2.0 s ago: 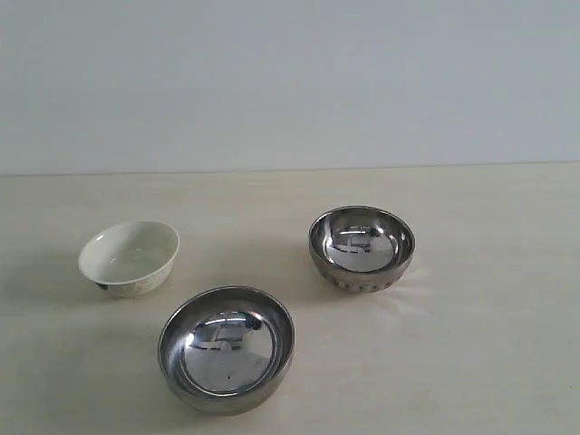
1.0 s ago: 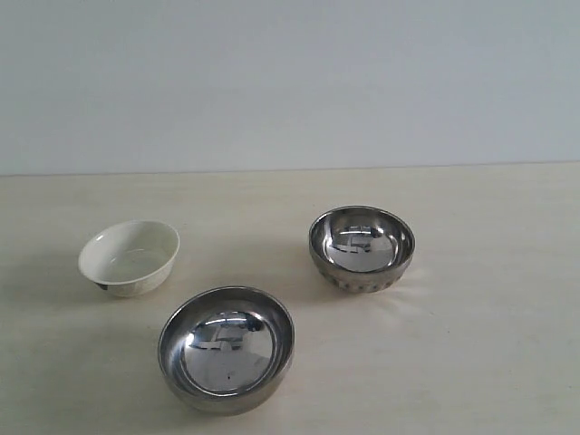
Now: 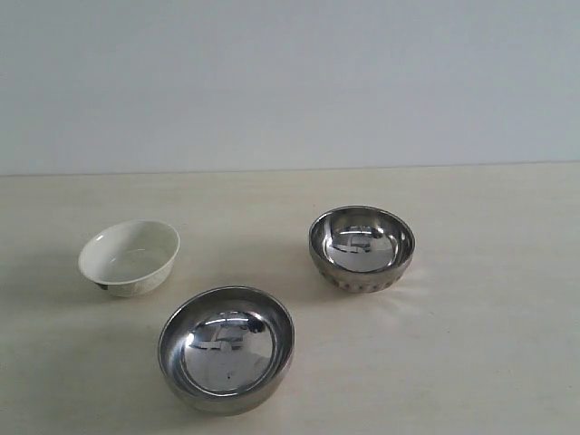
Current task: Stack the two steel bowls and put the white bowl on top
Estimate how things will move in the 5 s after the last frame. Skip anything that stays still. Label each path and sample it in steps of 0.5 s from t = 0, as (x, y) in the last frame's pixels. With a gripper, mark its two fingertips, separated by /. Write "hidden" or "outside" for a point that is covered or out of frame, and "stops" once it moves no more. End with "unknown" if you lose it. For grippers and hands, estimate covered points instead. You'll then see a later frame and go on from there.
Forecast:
smooth steel bowl: (227, 350) (227, 350) (227, 350) (227, 350) (227, 350) (227, 350) (227, 352) (232, 296) (211, 279) (226, 312) (226, 323)
robot's left gripper: outside outside outside (89, 277)/(101, 274) (130, 337)/(174, 326) (166, 355)/(207, 346) (189, 352)/(193, 352) (197, 294)/(201, 294) (171, 276)/(175, 276) (187, 313)/(196, 312) (177, 325)/(210, 321)

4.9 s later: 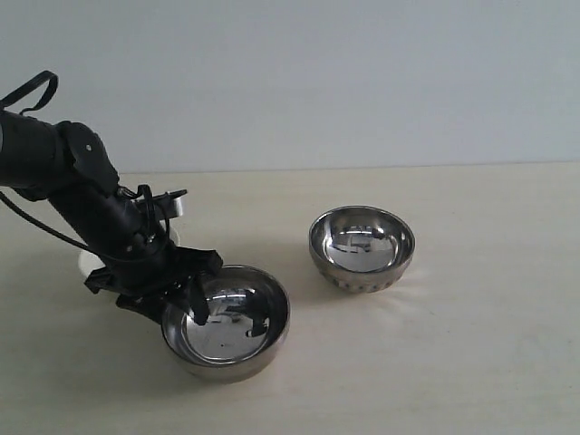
dimpled steel bowl: (362, 248) (362, 248) (362, 248) (362, 248) (362, 250) (345, 250) (262, 225) (225, 267) (217, 300) (217, 307) (217, 309)
robot's left gripper: (176, 324)/(208, 320) (167, 292)/(201, 288) (179, 211)/(215, 208) (281, 208)/(314, 210) (308, 240)/(339, 243) (325, 253)/(329, 253) (236, 197)/(242, 197) (191, 268)/(197, 268) (179, 300)/(184, 300) (187, 303)/(192, 303) (178, 305)/(205, 303)

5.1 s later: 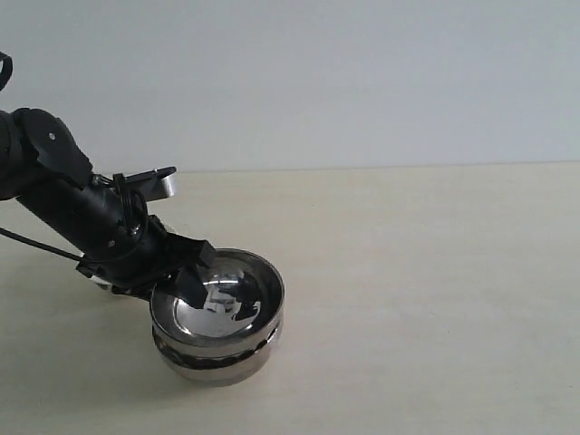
smooth steel bowl: (217, 327) (222, 330) (229, 332) (223, 337) (216, 343) (212, 346) stops
dimpled steel bowl: (217, 309) (222, 312) (228, 319) (222, 325) (216, 331) (211, 334) stops
robot's left gripper: (178, 304)/(207, 303) (176, 300)/(205, 299) (171, 292)/(200, 292) (160, 299)/(163, 299) (155, 302)/(166, 303) (141, 320)/(170, 322) (132, 331)/(162, 334) (132, 327)/(162, 330) (115, 307)/(128, 308) (124, 303)/(157, 305) (132, 309)/(164, 310)

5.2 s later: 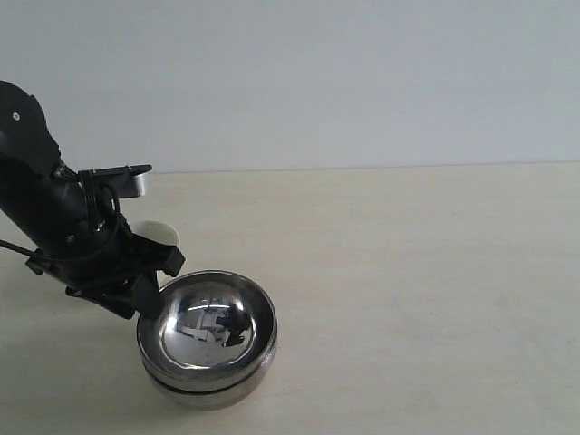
smooth steel bowl: (209, 348) (207, 349) (210, 354) (214, 360) (215, 361) (215, 362) (215, 362) (209, 361) stops
dimpled steel bowl: (208, 335) (205, 336) (209, 336) (212, 339) (212, 344) (213, 348) (213, 348) (207, 349) stops
robot's left gripper: (135, 312)/(162, 313) (144, 322)/(156, 323) (150, 322)/(155, 322) (163, 324)/(167, 324) (150, 329)/(173, 329) (132, 303)/(157, 305) (192, 322)/(206, 325) (203, 362)/(217, 365) (206, 364)/(220, 367) (199, 319)/(213, 323) (150, 241)/(153, 242)

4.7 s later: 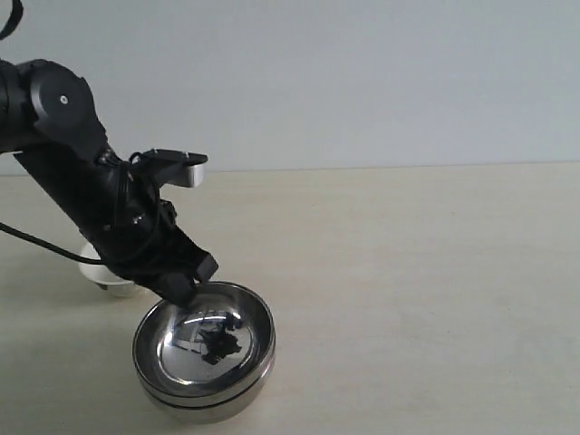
white bowl: (130, 258) (130, 258) (130, 258) (130, 258) (130, 258) (130, 258) (130, 258) (137, 255) (139, 251) (127, 239) (125, 233)
robot's left gripper: (181, 297)/(192, 301) (106, 232)/(109, 233) (80, 213)/(118, 219) (62, 211)/(109, 213) (56, 231)/(100, 229) (78, 243)/(119, 242) (90, 265)/(127, 265) (107, 259)/(113, 259) (104, 254)/(107, 254) (89, 228)/(92, 228) (79, 213)/(82, 213)

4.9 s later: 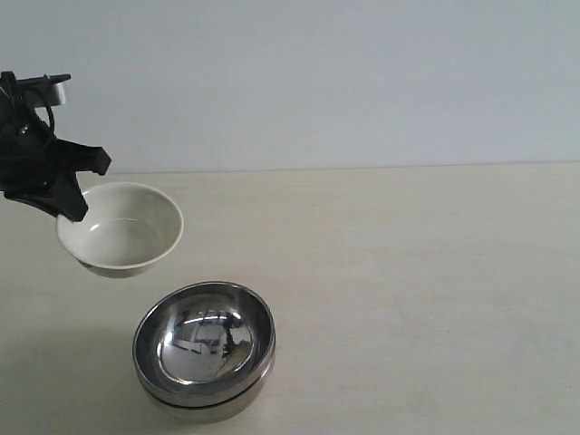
white bowl: (120, 229) (145, 250) (171, 274) (194, 306) (202, 324) (206, 343) (206, 343) (203, 343) stops
robot's left gripper: (77, 216)/(81, 216) (84, 217)/(87, 216) (141, 251)/(144, 251) (151, 296)/(154, 296) (164, 302)/(167, 302) (149, 315)/(169, 316) (194, 357)/(208, 362) (203, 383)/(218, 388) (209, 389)/(224, 394) (207, 343)/(221, 350) (213, 346)/(227, 352)

